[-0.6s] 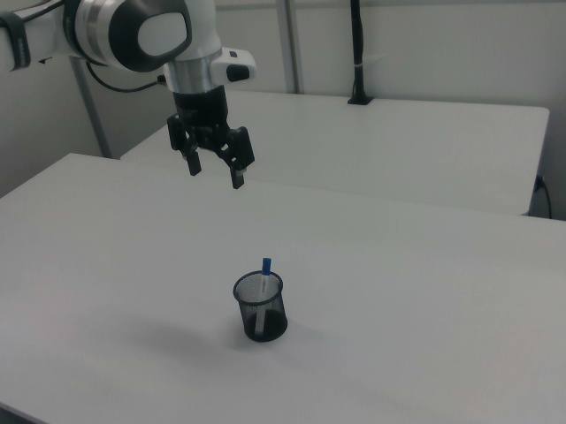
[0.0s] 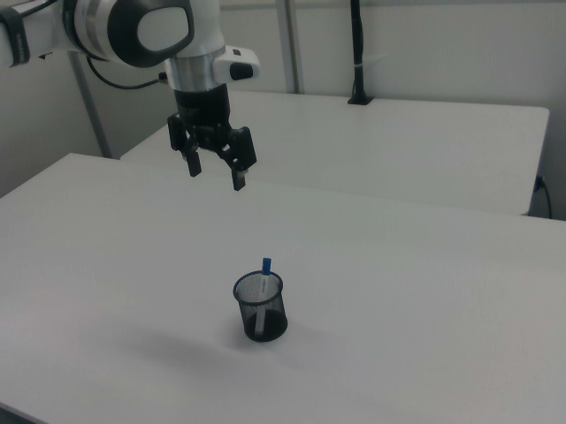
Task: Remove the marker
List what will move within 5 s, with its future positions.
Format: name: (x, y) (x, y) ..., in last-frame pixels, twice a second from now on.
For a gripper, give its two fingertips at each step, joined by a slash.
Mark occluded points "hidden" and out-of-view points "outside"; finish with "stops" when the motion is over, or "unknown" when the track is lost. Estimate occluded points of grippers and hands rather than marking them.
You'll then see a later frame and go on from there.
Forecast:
blue and white marker: (263, 297) (263, 297) (263, 297) (263, 297) (263, 297) (263, 297) (263, 297) (263, 297) (263, 295) (263, 288) (258, 262)
gripper: (240, 187)/(200, 175) (240, 186)/(199, 174) (240, 186)/(199, 174) (239, 187)/(199, 175) (239, 197)/(198, 186) (250, 229)/(214, 219) (270, 252)/(236, 242) (282, 264)/(252, 256) (277, 267)/(258, 262) (271, 266)/(264, 264) (277, 217)/(269, 216)

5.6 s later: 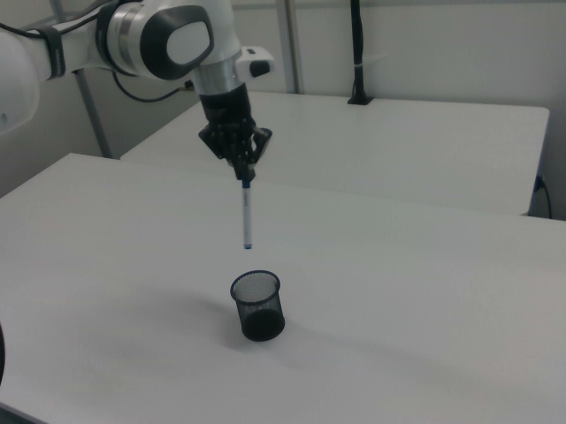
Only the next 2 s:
blue and white marker: (247, 211) (216, 252) (184, 292) (185, 300) (187, 305)
gripper: (252, 178)/(244, 177) (223, 210)/(216, 209) (198, 263)/(189, 262) (202, 277)/(182, 275) (225, 203)/(188, 197)

